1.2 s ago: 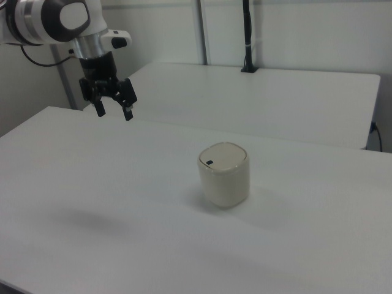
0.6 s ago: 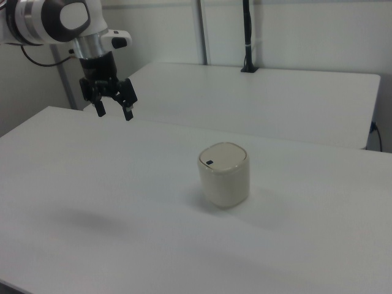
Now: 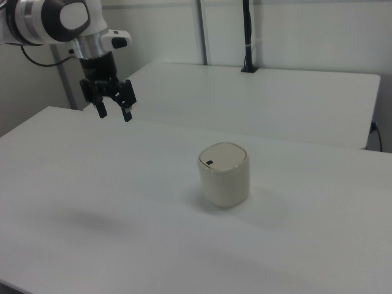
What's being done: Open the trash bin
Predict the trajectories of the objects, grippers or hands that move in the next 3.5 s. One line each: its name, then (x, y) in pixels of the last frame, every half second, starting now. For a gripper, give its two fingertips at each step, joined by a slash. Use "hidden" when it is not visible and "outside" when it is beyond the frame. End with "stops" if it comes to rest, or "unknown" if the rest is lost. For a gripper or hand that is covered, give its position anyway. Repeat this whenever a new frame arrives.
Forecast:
gripper: (129, 120)/(107, 117) (122, 122)/(116, 122) (121, 124)/(118, 123) (147, 129)/(146, 129) (197, 143)/(197, 143) (212, 159)/(212, 159) (201, 142)/(201, 142) (141, 119)/(140, 119)

